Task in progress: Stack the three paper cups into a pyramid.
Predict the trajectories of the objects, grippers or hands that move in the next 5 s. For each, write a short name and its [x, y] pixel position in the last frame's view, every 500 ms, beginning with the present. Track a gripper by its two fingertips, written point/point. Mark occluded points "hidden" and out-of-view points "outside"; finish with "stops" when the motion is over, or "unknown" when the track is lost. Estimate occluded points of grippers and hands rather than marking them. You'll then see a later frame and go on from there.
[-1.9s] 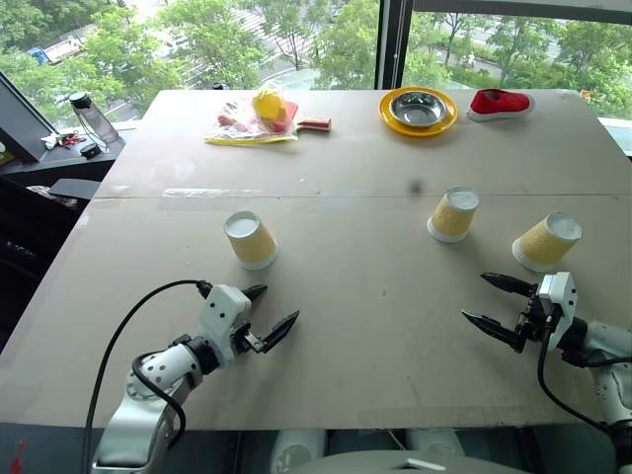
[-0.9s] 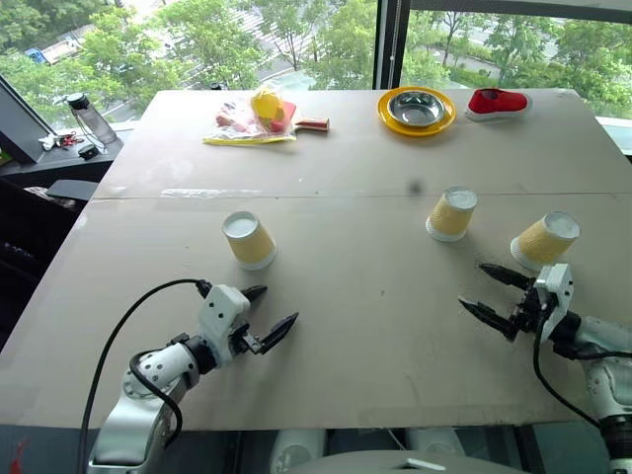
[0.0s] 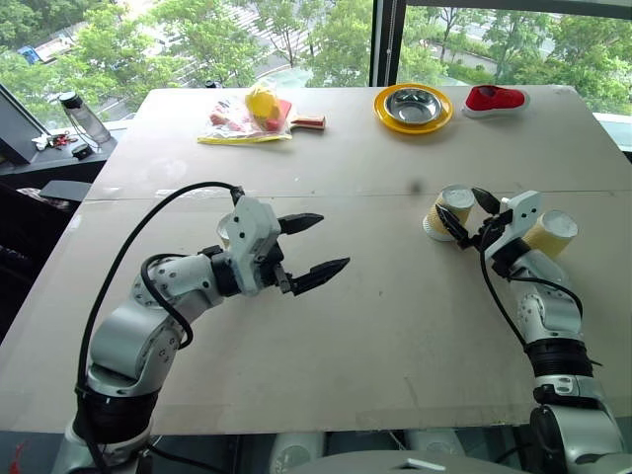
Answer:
yellow paper cup: [448, 213] [436, 211] [379, 218] [355, 221] stops
yellow paper cup: [542, 239] [542, 239] [538, 238] [535, 237] [534, 236] [536, 236] [539, 236] [505, 227] [434, 210] [400, 209] [391, 216]
left gripper: [324, 217]/[350, 258] [321, 231]/[346, 272] [284, 235]/[315, 269] [288, 232]/[319, 267] [336, 223]/[360, 267] [342, 217]/[364, 263] [341, 213]/[364, 258] [341, 212]/[364, 256] [317, 221]/[346, 257] [301, 229]/[333, 263] [302, 235]/[334, 270]
right gripper: [434, 203]/[472, 188] [427, 201]/[457, 192] [363, 213]/[390, 192] [378, 206]/[416, 181] [488, 181]/[545, 168] [526, 193]/[580, 193] [536, 200]/[578, 203] [497, 193]/[533, 189] [419, 184]/[446, 171] [383, 185]/[408, 169] [370, 197]/[393, 177]

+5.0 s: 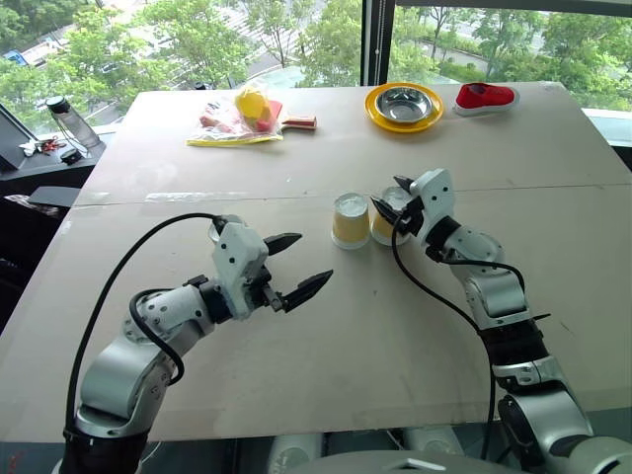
yellow paper cup: [391, 216] [391, 219] [394, 223] [397, 224] [401, 224] stops
yellow paper cup: [237, 244] [237, 244] [237, 244] [241, 242] [245, 241] [248, 240] [250, 238] [259, 197] [338, 180] [383, 180] [388, 184]
left gripper: [302, 235]/[334, 270] [302, 231]/[333, 266] [301, 229]/[333, 264] [263, 225]/[303, 248] [225, 221]/[273, 232] [211, 216]/[259, 220] [221, 216]/[263, 218] [233, 170]/[274, 175] [326, 146]/[359, 163] [381, 144]/[407, 168] [389, 146]/[416, 179]
right gripper: [370, 197]/[393, 177] [366, 199]/[396, 175] [370, 195]/[406, 168] [398, 233]/[421, 195] [425, 272]/[437, 223] [441, 295]/[446, 238] [438, 291]/[445, 234] [437, 283]/[445, 228] [445, 262]/[462, 215] [450, 251]/[473, 210] [450, 248]/[475, 208]

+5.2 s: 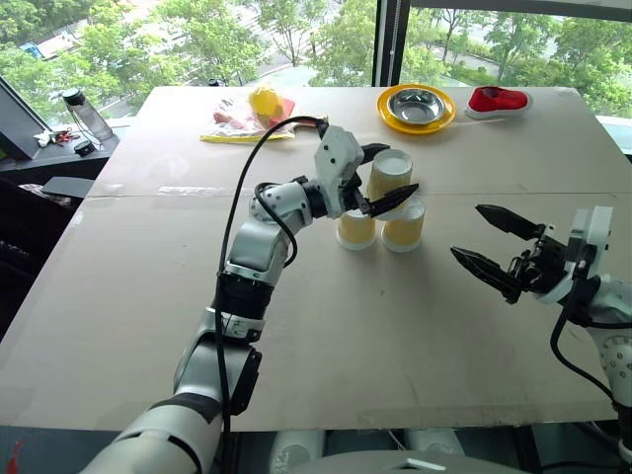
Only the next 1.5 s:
left gripper: [390, 146]/[419, 184] [390, 128]/[418, 171] [313, 190]/[344, 226] [264, 279]/[295, 303]
right gripper: [450, 247]/[475, 206] [450, 246]/[475, 204] [457, 269]/[480, 229] [465, 295]/[485, 260]

